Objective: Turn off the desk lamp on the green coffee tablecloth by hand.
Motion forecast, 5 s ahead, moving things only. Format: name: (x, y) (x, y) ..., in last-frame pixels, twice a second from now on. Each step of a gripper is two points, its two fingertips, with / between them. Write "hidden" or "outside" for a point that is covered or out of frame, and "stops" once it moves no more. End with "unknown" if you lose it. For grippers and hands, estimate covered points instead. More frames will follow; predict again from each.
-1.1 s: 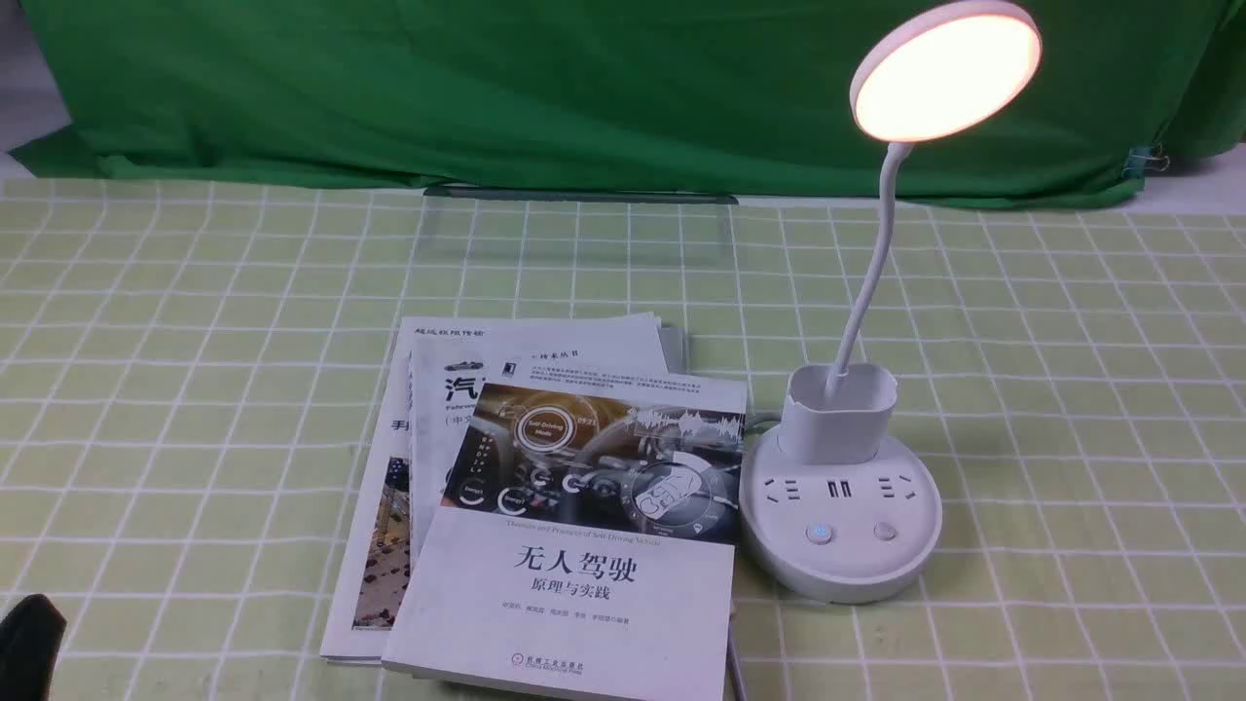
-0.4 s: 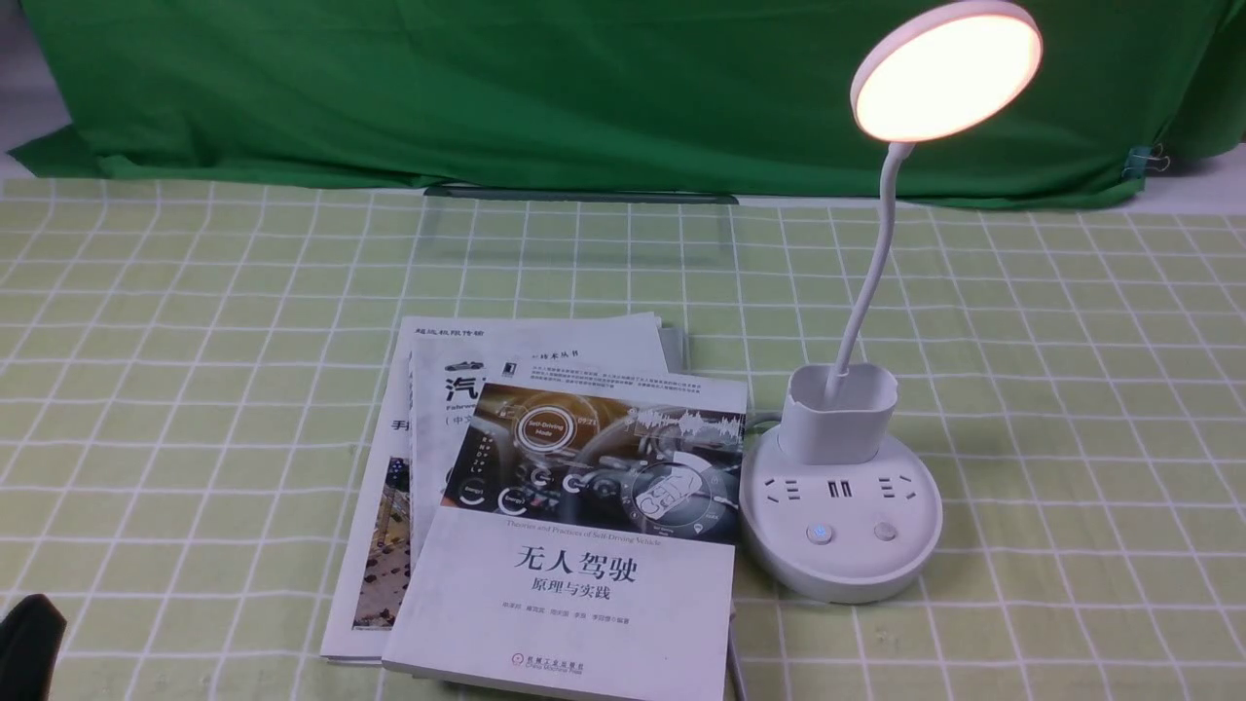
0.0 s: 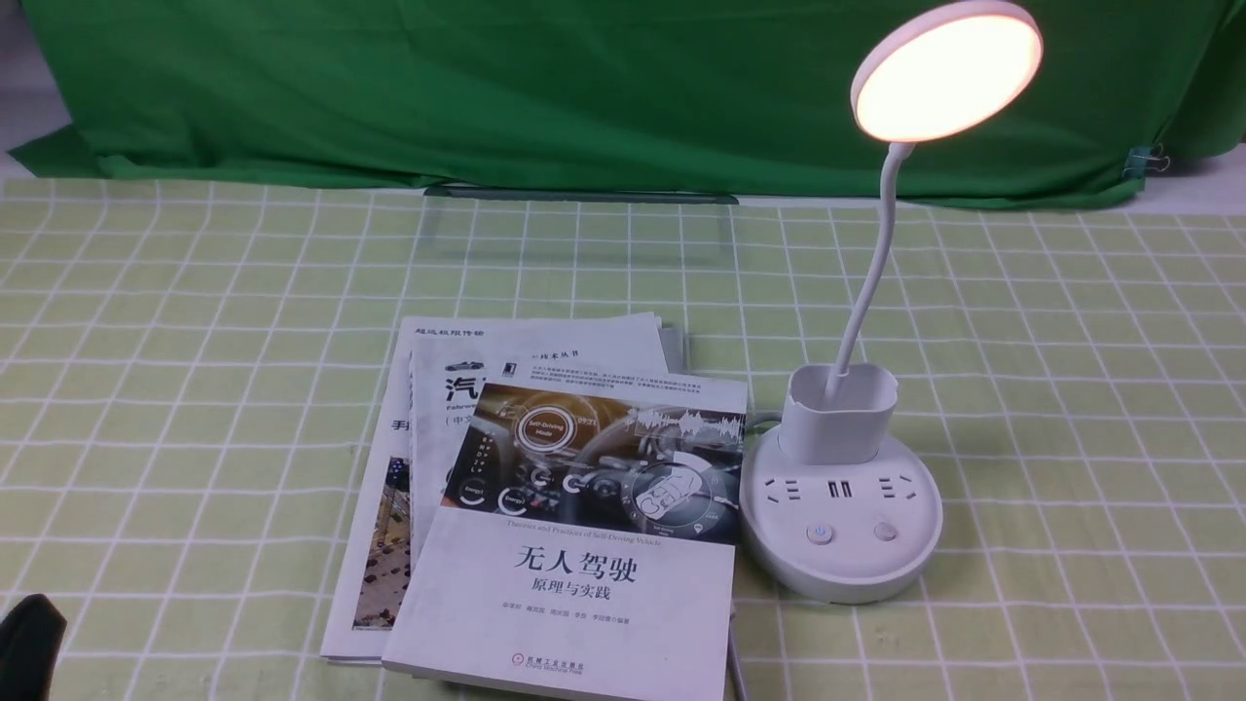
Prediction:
right gripper: outside outside outside (876, 533)/(862, 507) (857, 527)/(843, 502) (838, 521)/(824, 496) (824, 513)/(810, 487) (836, 496)/(824, 469) (832, 513)/(819, 487) (853, 481)/(841, 454) (851, 483)/(838, 456)

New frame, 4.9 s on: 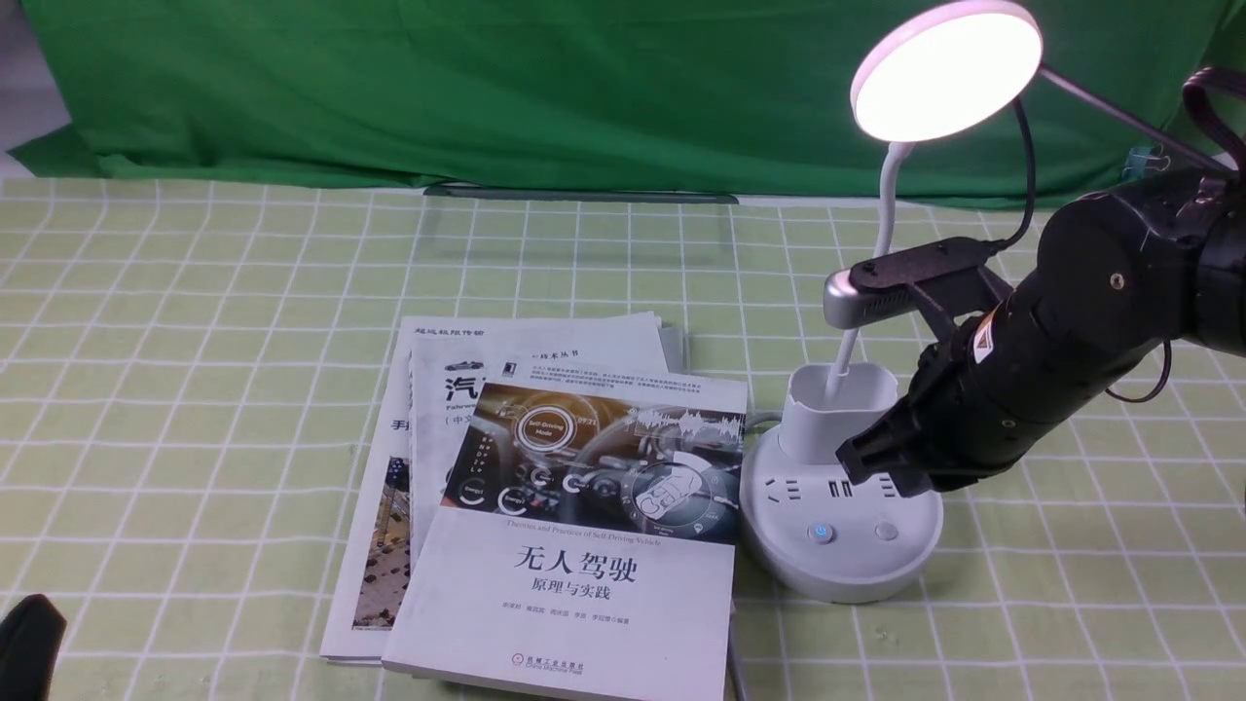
right gripper: (853, 481)/(839, 454) (842, 500)/(830, 474) (833, 516)/(822, 491) (838, 509)/(825, 481) (886, 518)/(870, 488) (1031, 528)/(1015, 493) (1143, 479)/(1133, 440) outside outside outside outside

